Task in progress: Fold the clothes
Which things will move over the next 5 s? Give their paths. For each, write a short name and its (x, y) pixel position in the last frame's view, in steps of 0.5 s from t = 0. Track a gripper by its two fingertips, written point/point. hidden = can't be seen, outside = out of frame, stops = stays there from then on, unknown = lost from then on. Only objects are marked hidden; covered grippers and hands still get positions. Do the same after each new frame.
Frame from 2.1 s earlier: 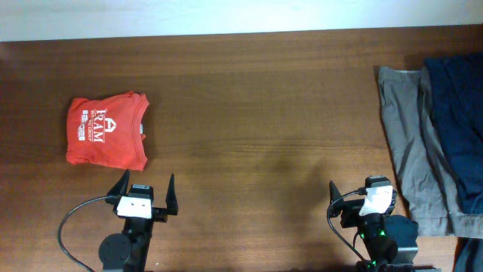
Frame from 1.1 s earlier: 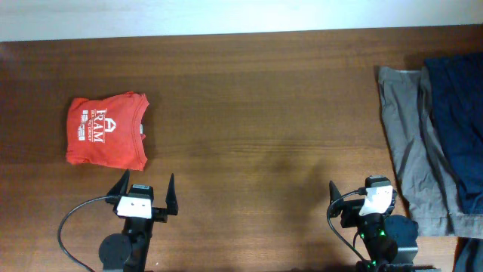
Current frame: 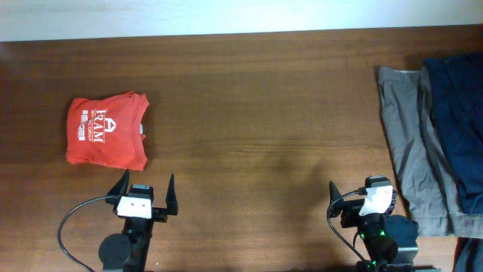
navy blue shorts: (463, 130) (463, 130) (463, 130) (463, 130) (463, 130) (463, 130) (463, 130) (464, 130) (464, 129) (385, 117) (311, 120)
robot's left gripper: (129, 171)/(170, 175) (129, 171)/(170, 175) (129, 171)/(170, 175) (130, 169)/(171, 174) (128, 132)/(170, 135) (139, 117)/(178, 118) (138, 116)/(177, 118) (138, 116)/(177, 118) (138, 116)/(177, 118) (125, 119)/(167, 119) (86, 126)/(136, 121)
robot's right gripper: (332, 183)/(369, 178) (332, 183)/(369, 178) (330, 182)/(367, 176) (320, 180)/(355, 162) (327, 146)/(362, 142) (357, 84)/(394, 98) (425, 64)/(450, 83) (427, 81)/(443, 90) (436, 79)/(436, 79) (349, 49)/(349, 49) (240, 111)/(243, 110)

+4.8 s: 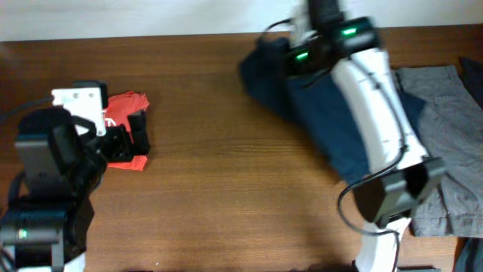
navy blue shorts: (336, 110) (283, 133) (276, 136) (270, 133) (255, 126) (244, 123) (246, 123) (250, 119) stops
robot's left gripper: (91, 118)/(141, 115) (85, 126)/(135, 120) (143, 113)/(170, 112) (205, 119)/(214, 120) (204, 112)/(204, 112) (178, 99)/(178, 99) (179, 105)/(179, 105) (177, 107)/(182, 107) (166, 91)/(180, 89) (128, 107)/(139, 104) (127, 133)/(139, 130)
robot's right gripper: (276, 72)/(276, 72) (250, 112)/(266, 108) (317, 84)/(341, 91) (321, 94)/(346, 100) (324, 94)/(349, 100) (317, 112)/(339, 117) (318, 91)/(318, 91) (361, 63)/(371, 71) (335, 119)/(348, 127) (324, 130)/(338, 134) (335, 129)/(359, 132)

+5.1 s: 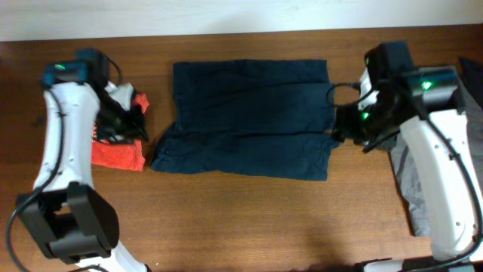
navy blue shorts: (250, 119) (250, 119) (250, 119) (253, 117) (267, 114) (279, 120) (283, 125) (280, 124) (279, 132) (288, 136) (289, 138)
robot's left gripper: (137, 143)/(148, 139) (163, 163)/(166, 162) (167, 162)/(167, 162) (167, 162)/(167, 162) (167, 162)/(167, 162) (182, 152)/(188, 151) (220, 155)/(220, 155) (178, 91)/(178, 91) (172, 105)/(179, 107) (190, 140)/(198, 141) (196, 163)/(203, 164)
robot's right gripper: (333, 135)/(359, 140) (322, 148)/(348, 157) (320, 142)/(333, 147) (324, 145)/(325, 145) (364, 116)/(364, 116) (380, 146)/(381, 147) (383, 150)/(384, 151) (365, 145)/(365, 145) (365, 119)/(365, 119) (340, 106)/(349, 111) (348, 115)/(362, 123)

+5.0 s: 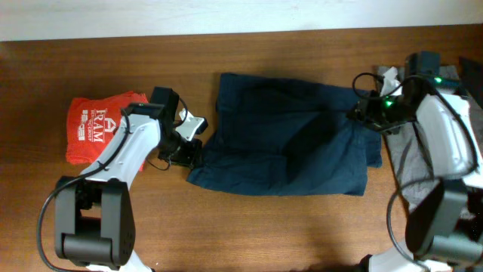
navy blue shorts: (289, 138) (290, 138) (286, 139) (256, 131) (253, 130) (248, 119) (248, 115) (249, 114) (249, 113) (266, 114) (270, 122)
robot's left gripper: (196, 163)/(203, 164) (206, 155)/(214, 157) (202, 123)/(202, 123) (171, 105)/(171, 105) (169, 106)/(169, 106) (164, 108)/(164, 108) (159, 115)/(168, 114) (155, 124)/(168, 123) (158, 131)/(164, 130) (157, 130)/(164, 129) (171, 146)/(178, 145)
robot's right gripper: (348, 115)/(362, 123) (351, 119)/(370, 125) (350, 124)/(370, 130) (323, 154)/(345, 161) (313, 168)/(313, 168) (331, 91)/(332, 91) (330, 134)/(350, 138) (301, 178)/(317, 183) (309, 170)/(309, 170) (332, 132)/(352, 131) (343, 144)/(365, 149)

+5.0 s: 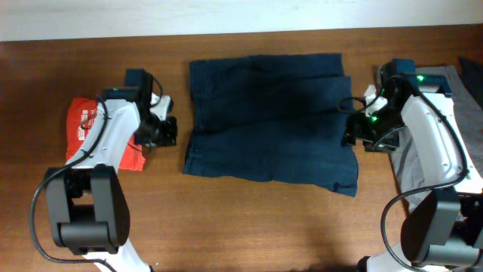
navy blue shorts: (270, 122) (272, 121) (261, 130) (251, 138) (251, 138) (251, 137) (251, 123) (249, 128) (247, 136) (245, 142) (243, 148)
robot's left gripper: (171, 146)/(178, 145) (198, 167)/(198, 167) (157, 168)/(157, 168) (157, 168)/(157, 168) (157, 167)/(157, 167) (157, 167)/(157, 167) (149, 130)/(149, 130) (145, 128)/(145, 128) (145, 131)/(145, 131) (145, 140)/(146, 140) (133, 166)/(146, 163)
robot's right gripper: (343, 144)/(365, 149) (340, 161)/(362, 166) (323, 178)/(339, 183) (309, 184)/(310, 184) (315, 188)/(328, 193) (309, 194)/(309, 194) (329, 158)/(330, 158) (327, 162)/(341, 167) (314, 181)/(325, 185) (315, 160)/(315, 160) (329, 179)/(340, 182)

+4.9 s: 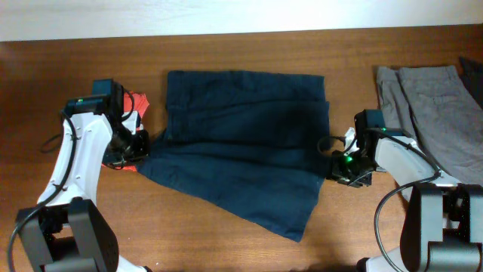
navy blue shorts: (244, 147) (242, 148) (241, 150) (239, 154) (239, 156) (239, 156) (239, 156) (237, 156) (232, 154) stops
robot's left gripper: (137, 163)/(144, 162) (143, 143)/(143, 143) (170, 172)/(170, 172) (173, 187)/(173, 187) (161, 132)/(170, 130) (165, 134)/(172, 133) (171, 135)/(171, 135) (164, 135)/(164, 135) (158, 96)/(159, 96) (197, 101)/(197, 101) (197, 105)/(197, 105)
robot's right gripper: (328, 178)/(339, 181) (335, 144)/(337, 144) (313, 142)/(317, 143) (298, 139)/(304, 139) (316, 131)/(332, 135) (315, 128)/(328, 132) (311, 132)/(311, 132) (331, 144)/(331, 144) (331, 88)/(331, 89) (284, 91)/(284, 92) (298, 92)/(299, 93)

